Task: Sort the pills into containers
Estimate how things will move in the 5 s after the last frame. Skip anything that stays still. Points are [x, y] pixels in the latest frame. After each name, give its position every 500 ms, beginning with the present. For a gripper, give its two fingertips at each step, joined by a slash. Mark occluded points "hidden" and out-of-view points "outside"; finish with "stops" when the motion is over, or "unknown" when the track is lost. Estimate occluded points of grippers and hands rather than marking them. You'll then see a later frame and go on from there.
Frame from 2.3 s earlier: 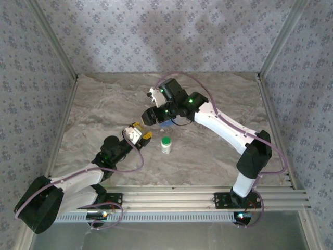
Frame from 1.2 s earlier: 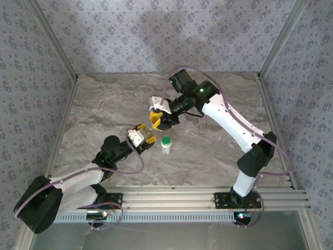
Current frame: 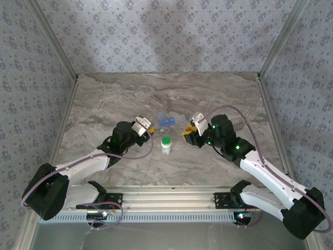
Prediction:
clear pill bottle: [148, 127] [152, 122] [151, 123] [152, 123] [153, 123] stops
amber bottle cap: [188, 132] [200, 131] [201, 131] [202, 130] [202, 130] [202, 130] [202, 130] [201, 130] [199, 131] stops
robot's left gripper: [145, 122]/[152, 129] [148, 118]/[154, 125] [147, 121]/[152, 128] [150, 121]/[154, 128] [147, 121]/[150, 129] [146, 121]/[149, 129] [147, 121]/[149, 129] [145, 121]/[147, 129] [145, 120]/[146, 129] [145, 119]/[145, 127] [146, 116]/[145, 125]
robot's right gripper: [184, 133]/[188, 128] [196, 131]/[202, 128] [197, 130]/[203, 127] [198, 130]/[204, 126] [198, 130]/[204, 126] [199, 129]/[205, 126] [199, 130]/[204, 126] [197, 130]/[203, 127] [196, 130]/[201, 127] stops

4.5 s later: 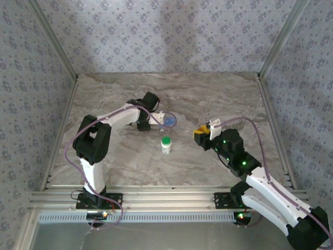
robot's left gripper: [145, 119]/[145, 127] [146, 116]/[145, 125] [146, 114]/[145, 123] [147, 114]/[146, 123] [147, 115]/[145, 123] [147, 115]/[145, 123] [143, 113]/[142, 122] stops

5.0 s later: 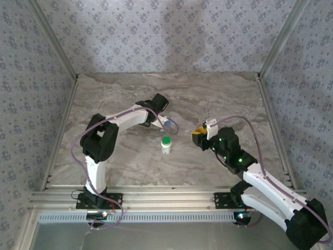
clear pill bottle: [156, 124] [155, 124] [153, 124] [152, 124] [151, 124] [150, 125] [149, 125] [147, 125] [147, 125] [146, 126] [146, 122]
robot's left gripper: [145, 112]/[143, 121] [144, 113]/[142, 122] [142, 114]/[141, 122] [141, 116]/[141, 124] [141, 117]/[141, 126] [140, 118]/[141, 127] [139, 119]/[140, 128] [138, 119]/[139, 128] [136, 120]/[138, 129] [135, 120]/[138, 129] [136, 117]/[141, 125]

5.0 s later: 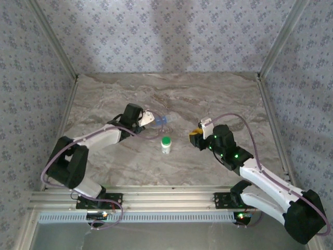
clear pill bottle: [146, 122] [145, 108] [146, 119] [148, 130] [146, 132] [146, 132] [145, 132] [146, 132] [145, 134] [143, 136] [142, 129]
amber bottle cap: [194, 132] [189, 115] [174, 118] [158, 121] [155, 124] [154, 125] [154, 122] [154, 124] [153, 127] [151, 129] hidden
robot's left gripper: [136, 117]/[141, 125] [144, 103]/[152, 110] [153, 120]/[159, 128] [149, 124]/[156, 133] [149, 126]/[155, 135] [148, 128]/[154, 137] [147, 127]/[153, 136] [147, 127]/[154, 136] [148, 131]/[154, 141] [146, 133]/[152, 142] [142, 123]/[150, 131]
robot's right gripper: [190, 134]/[195, 130] [185, 117]/[190, 113] [166, 126]/[169, 119] [155, 126]/[155, 119] [152, 130]/[151, 122] [152, 131]/[151, 123] [151, 127]/[151, 120] [152, 127]/[152, 120] [152, 136]/[150, 128] [150, 136]/[149, 130] [146, 120]/[150, 117]

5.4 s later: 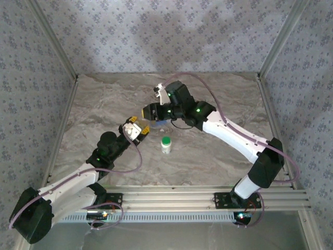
clear pill bottle: [142, 122] [145, 122] [145, 124] [145, 128] [145, 133] [146, 134] [145, 134] [145, 134] [145, 134] [146, 135] [147, 136]
amber bottle cap: hidden [153, 115] [153, 116] [153, 120] [154, 126] [154, 127] [153, 128] [153, 128] [152, 128] [153, 130] [155, 131]
robot's left gripper: [140, 119]/[148, 126] [141, 118]/[149, 125] [145, 117]/[153, 125] [144, 123]/[151, 132] [145, 128]/[152, 137] [146, 128]/[152, 137] [146, 130]/[152, 140] [145, 135]/[151, 144] [143, 130]/[150, 139] [146, 131]/[152, 140] [147, 131]/[153, 140]
robot's right gripper: [144, 113]/[149, 112] [141, 106]/[148, 106] [147, 99]/[157, 98] [165, 110]/[167, 96] [160, 128]/[152, 113] [157, 134]/[150, 124] [156, 135]/[152, 129] [152, 140]/[153, 135] [154, 135]/[158, 130] [164, 132]/[164, 119] [158, 141]/[151, 127]

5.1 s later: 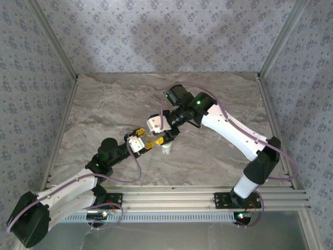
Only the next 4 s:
robot's right gripper: [156, 142]/[150, 129] [154, 140]/[150, 132] [157, 141]/[152, 131] [156, 141]/[151, 130] [155, 139]/[152, 132] [154, 138]/[155, 132] [156, 135]/[159, 127] [161, 140]/[157, 124] [157, 139]/[153, 128]

